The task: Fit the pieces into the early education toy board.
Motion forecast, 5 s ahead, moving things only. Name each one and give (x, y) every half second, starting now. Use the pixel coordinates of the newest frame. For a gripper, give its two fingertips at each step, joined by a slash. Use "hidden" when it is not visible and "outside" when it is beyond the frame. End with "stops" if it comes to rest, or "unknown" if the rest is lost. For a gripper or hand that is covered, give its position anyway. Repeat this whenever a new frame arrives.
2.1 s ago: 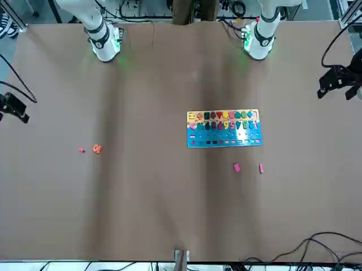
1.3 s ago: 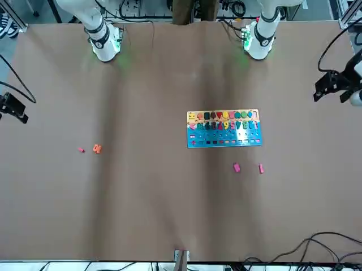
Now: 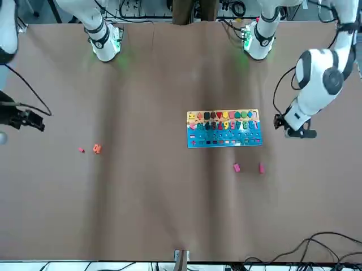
blue number and shape puzzle board: (224, 128) (224, 128) (224, 128) (224, 128) (224, 128) (221, 128) (211, 128) (197, 129) (183, 130) (173, 130) (164, 131)
left gripper: (7, 125)/(18, 126) (34, 139)/(46, 139) (64, 145)/(76, 145) (81, 148)/(93, 149) (88, 150)/(100, 152) (91, 148)/(100, 151) stops
right gripper: (281, 124)/(295, 125) (274, 128)/(287, 130) (269, 130)/(281, 131) (265, 130)/(275, 131) (261, 130)/(269, 131) (256, 130)/(263, 131) (246, 130)/(252, 130) (232, 131)/(238, 131) (219, 132)/(224, 132) (208, 133)/(214, 133) (200, 134)/(205, 134)

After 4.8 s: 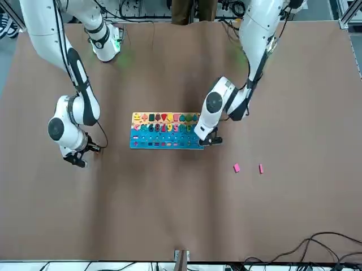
blue number and shape puzzle board: (167, 130) (160, 132) stops
left gripper: (93, 147)/(100, 151) (94, 146)/(101, 150) (109, 140)/(116, 142) (124, 134)/(132, 134) (134, 128)/(141, 127) stops
right gripper: (203, 133)/(208, 133) (196, 135)/(201, 135) (217, 150)/(224, 149) (238, 165)/(247, 163) (234, 168)/(243, 165) (235, 169)/(243, 167) (234, 169)/(243, 167) stops

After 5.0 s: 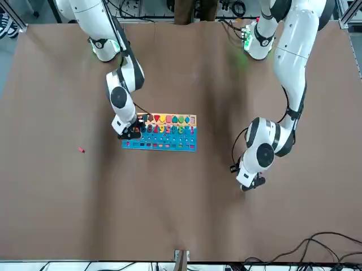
left gripper: (133, 128)/(140, 128) (133, 128)/(140, 128) (132, 128)/(141, 128) (132, 127)/(142, 126) (113, 130)/(123, 130) (81, 136)/(90, 138) (68, 139)/(77, 142) (68, 140)/(76, 144) (69, 142)/(76, 147) (72, 146)/(79, 150) (75, 147)/(82, 152)
right gripper: (235, 169)/(240, 167) (235, 169)/(240, 167) (233, 164)/(238, 161) (207, 140)/(212, 139) (195, 126)/(200, 126) (192, 120)/(197, 119) stops

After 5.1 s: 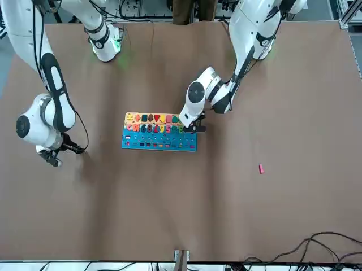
left gripper: (76, 147)/(83, 152) (78, 148)/(84, 152) (78, 148)/(84, 152) (79, 149)/(84, 152) (79, 149)/(84, 152) (79, 149)/(84, 152) (84, 150)/(88, 152) (100, 146)/(105, 149) (118, 140)/(123, 141) (124, 136)/(129, 137) (125, 135)/(130, 137)
right gripper: (190, 120)/(195, 120) (189, 121)/(195, 121) (189, 121)/(195, 121) (189, 121)/(195, 121) (189, 121)/(195, 121) (189, 121)/(195, 121) (189, 121)/(195, 121) (189, 121)/(195, 121) (189, 121)/(196, 121) (190, 121)/(198, 121) (206, 132)/(214, 131)

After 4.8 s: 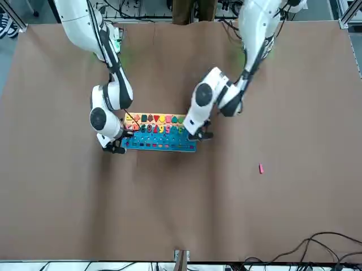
right gripper: (193, 123)/(201, 123) (226, 145)/(234, 144) (243, 158)/(251, 156) (250, 164)/(258, 161) (256, 168)/(264, 166) (258, 169)/(265, 167) stops

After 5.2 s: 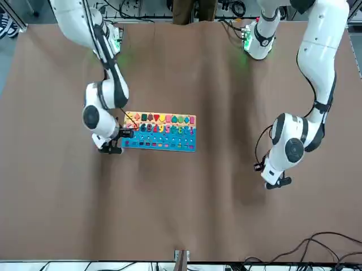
left gripper: (119, 134)/(127, 135) (74, 126)/(86, 128) (34, 116)/(48, 120) (14, 109)/(28, 113) outside outside outside outside outside outside outside
right gripper: (259, 168)/(264, 166) (229, 147)/(233, 146) (204, 130)/(209, 130) (194, 125)/(197, 126) (189, 127)/(193, 128) (189, 128)/(193, 129) stops

